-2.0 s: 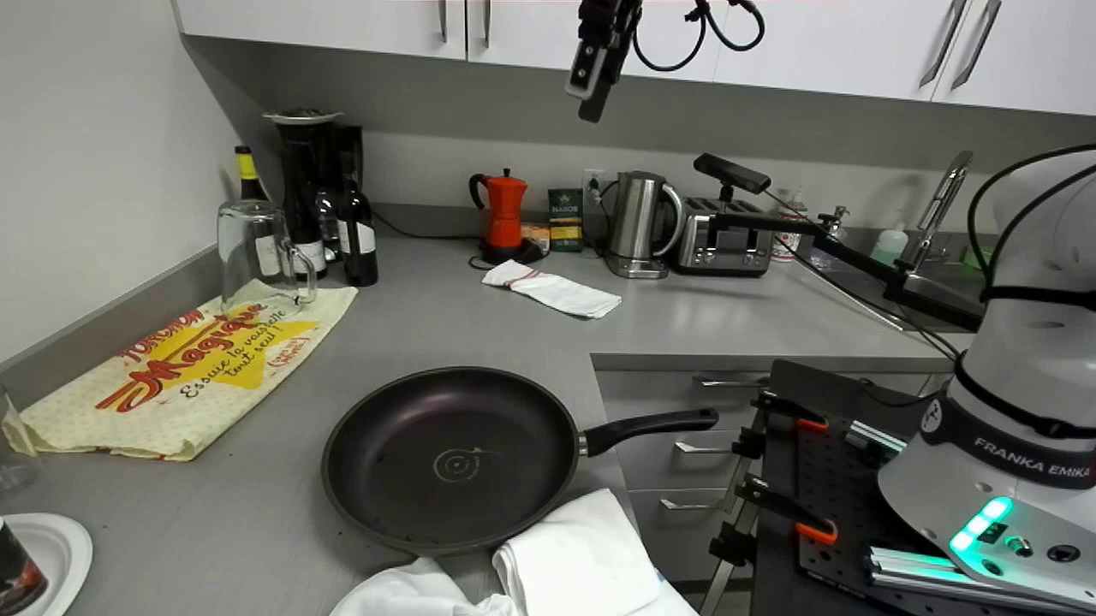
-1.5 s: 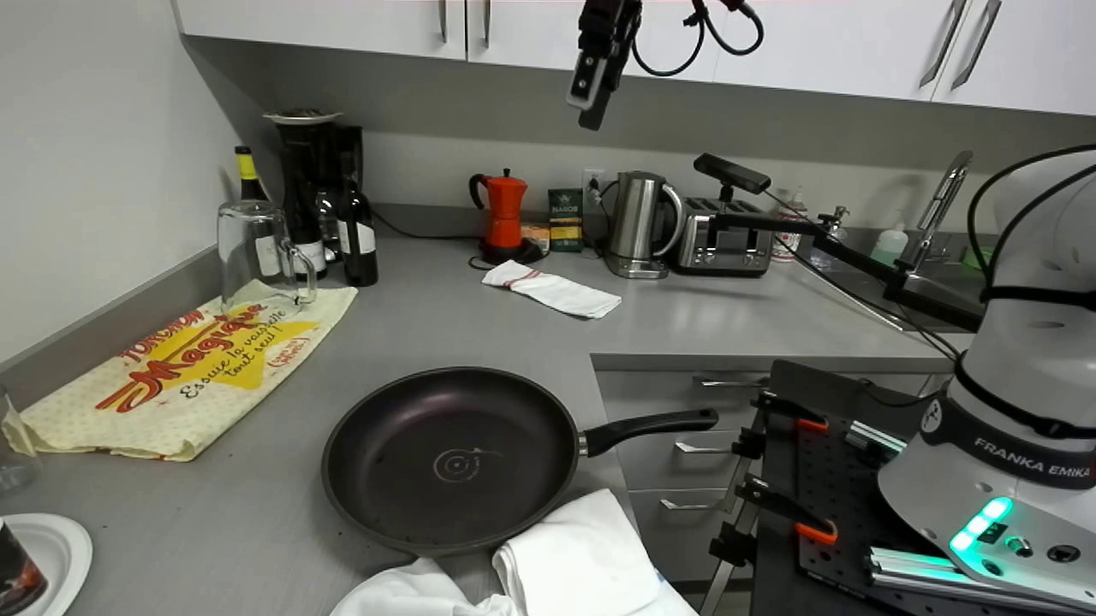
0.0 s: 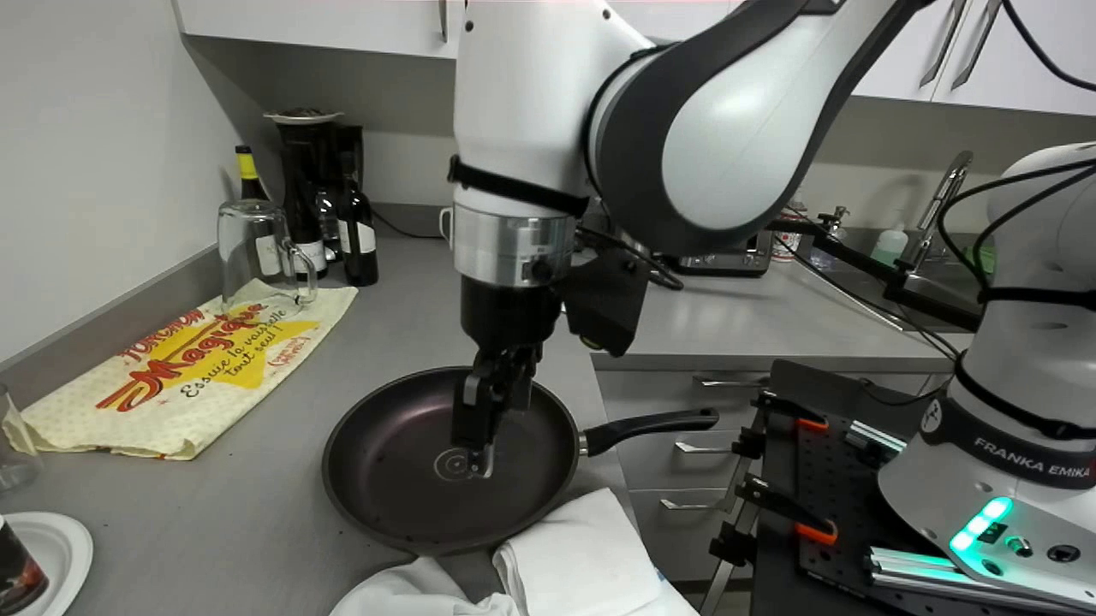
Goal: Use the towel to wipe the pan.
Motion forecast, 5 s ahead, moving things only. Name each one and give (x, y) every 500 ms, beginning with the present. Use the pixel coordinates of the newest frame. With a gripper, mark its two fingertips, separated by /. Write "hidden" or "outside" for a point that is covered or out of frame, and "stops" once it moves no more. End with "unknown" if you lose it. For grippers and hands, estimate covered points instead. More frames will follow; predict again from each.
white towel with blue stripes: (421, 597) (421, 597) (421, 597) (421, 597) (421, 597) (421, 597) (422, 598) (423, 600) (424, 565) (425, 470) (427, 375)
gripper: (514, 409)/(480, 468) (472, 474)/(414, 546) (460, 522)/(391, 608) (477, 561)/outside (473, 607)/outside (453, 600)/outside (468, 612)/outside outside outside (416, 513)/(408, 524) (451, 320)/(446, 324)

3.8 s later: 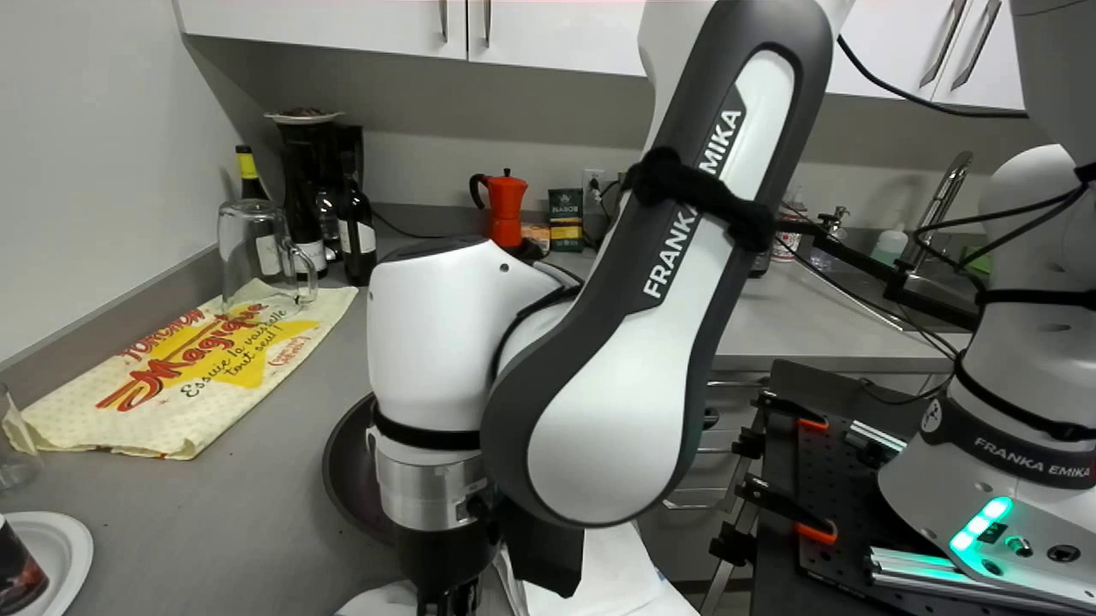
white towel with blue stripes: (423, 602) (425, 508) (426, 413) (429, 326) (444, 346) (458, 366) (468, 381) (464, 385) (464, 394) (474, 407) (485, 421)
gripper: outside outside (431, 358)/(425, 363) (469, 317)/(466, 322) (480, 341)/(478, 347) (495, 355)/(495, 362) (503, 365)/(503, 372) (497, 368)/(497, 376) (500, 377)/(501, 386) (511, 401)/(511, 410) (519, 422)/(519, 431)

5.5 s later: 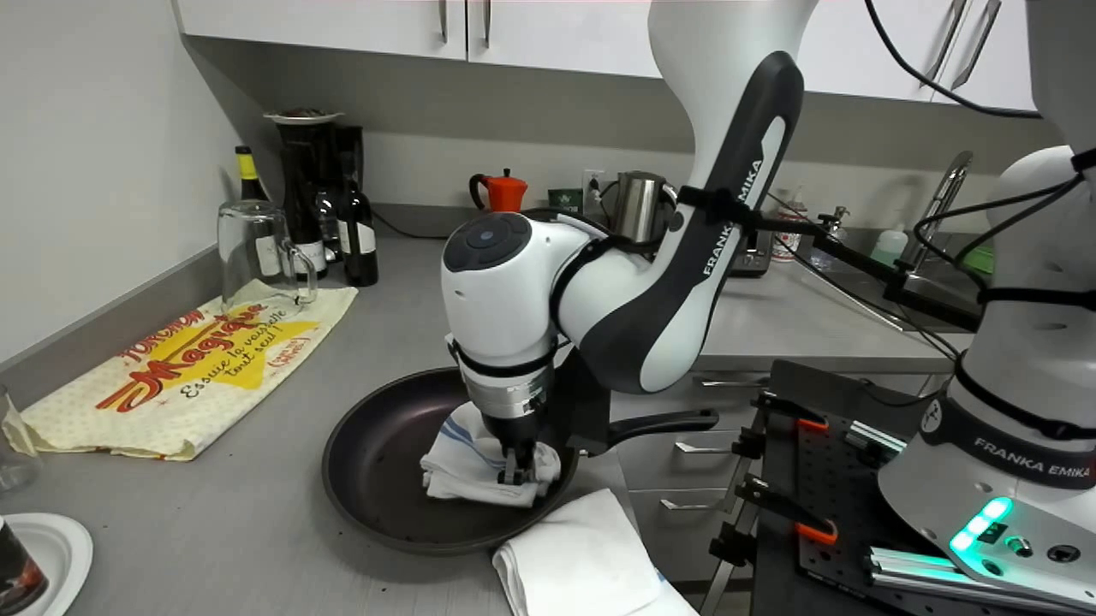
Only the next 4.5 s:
white towel with blue stripes: (486, 459) (473, 526) (455, 541) (370, 518) (348, 548) (408, 604) hidden hidden hidden hidden
black frying pan: (466, 457) (476, 483) (478, 491) (478, 491) (478, 491) (478, 491) (478, 491) hidden (478, 491) (478, 491)
folded white towel: (586, 565) (600, 577) stops
gripper: (525, 467)/(523, 476) (520, 539)/(517, 550) (501, 551)/(495, 561) (409, 504)/(400, 514) (400, 524)/(391, 537) outside outside outside outside (504, 397)/(489, 446)

